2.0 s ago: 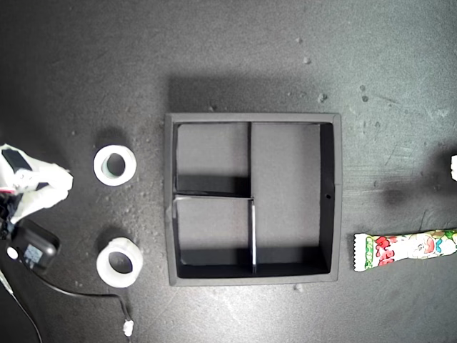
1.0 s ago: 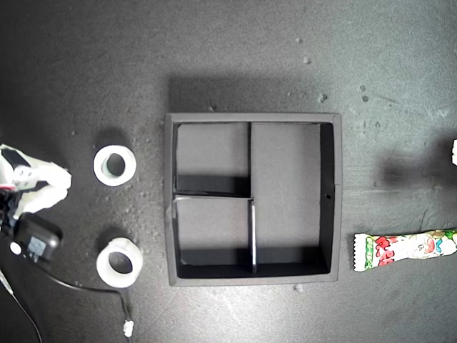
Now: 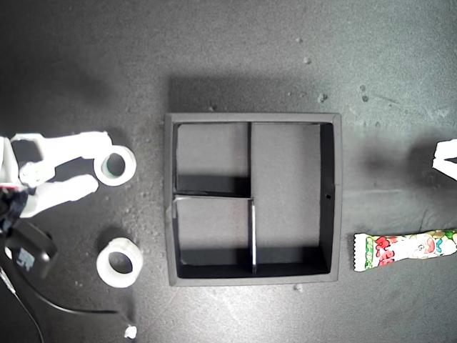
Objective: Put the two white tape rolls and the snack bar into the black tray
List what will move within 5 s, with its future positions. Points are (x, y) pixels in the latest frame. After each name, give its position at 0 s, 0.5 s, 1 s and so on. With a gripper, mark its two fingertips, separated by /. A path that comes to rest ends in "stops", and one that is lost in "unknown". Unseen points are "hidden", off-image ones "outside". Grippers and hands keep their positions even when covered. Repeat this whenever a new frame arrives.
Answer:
small white tape roll: (115, 165) (115, 165) (114, 166) (119, 173) (146, 203) (194, 251) (221, 244) (198, 243) stops
colorful wrapped snack bar: (418, 247) (418, 247) (418, 247) (418, 247) (418, 247) (418, 247) (418, 247) (418, 247) (421, 242) (429, 240) (425, 227)
left gripper: (110, 143)/(96, 184) (111, 175)/(86, 205) (118, 170)/(94, 199) (123, 174)/(104, 197) (151, 204)/(135, 225) (202, 254)/(188, 275) (226, 244)/(210, 265) (231, 229)/(196, 262) (216, 215)/(189, 252) (139, 236)/(125, 272) (120, 249)/(113, 285)
right gripper: (436, 151)/(433, 163) (436, 141)/(432, 153) (437, 150)/(434, 163) (436, 148)/(433, 160) (436, 162)/(435, 177) (444, 225)/(447, 247) (398, 254)/(410, 274) (412, 218)/(423, 282) (413, 225)/(417, 252) (424, 226)/(422, 249) (422, 213)/(412, 240)

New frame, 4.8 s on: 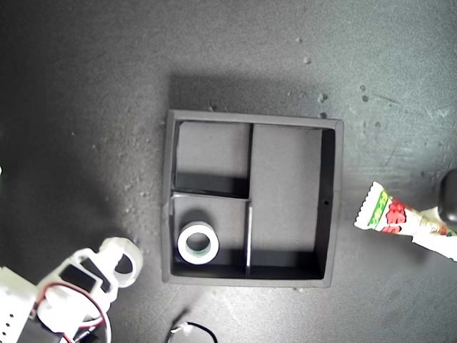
large white tape roll: (120, 262) (120, 262) (126, 250) (133, 238) (153, 217) (190, 171) (201, 157) (207, 160) (207, 163) (203, 166) (199, 168)
colorful wrapped snack bar: (427, 227) (423, 227) (403, 229) (383, 231) (376, 234) (392, 227) (370, 215) (344, 204) (327, 197) (311, 192) (295, 187)
left gripper: (119, 247)/(113, 284) (122, 253)/(113, 286) (129, 245)/(121, 274) (136, 236)/(129, 262) (157, 219)/(149, 242) (200, 171)/(193, 197) (213, 155)/(210, 182) (215, 156)/(221, 187) (185, 164)/(192, 194) (135, 178)/(137, 201) (86, 192)/(81, 208)
right gripper: (421, 214)/(414, 239) (423, 210)/(409, 241) (403, 214)/(390, 242) (384, 218)/(371, 244) (377, 221)/(365, 244) (394, 216)/(382, 233) (361, 201)/(364, 223) (324, 203)/(342, 218) (342, 209)/(359, 219) (391, 211)/(399, 223) (439, 212)/(440, 226)

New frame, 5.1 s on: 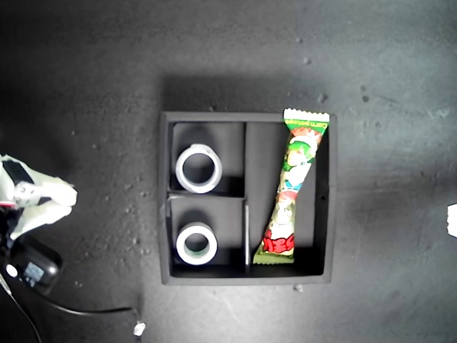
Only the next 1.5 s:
left gripper: (76, 195)/(70, 209) (80, 193)/(75, 208) (81, 194)/(76, 208) (69, 184)/(65, 198)
right gripper: (448, 212)/(448, 227) (431, 187)/(432, 199) (431, 166)/(431, 178) (448, 163)/(447, 175)

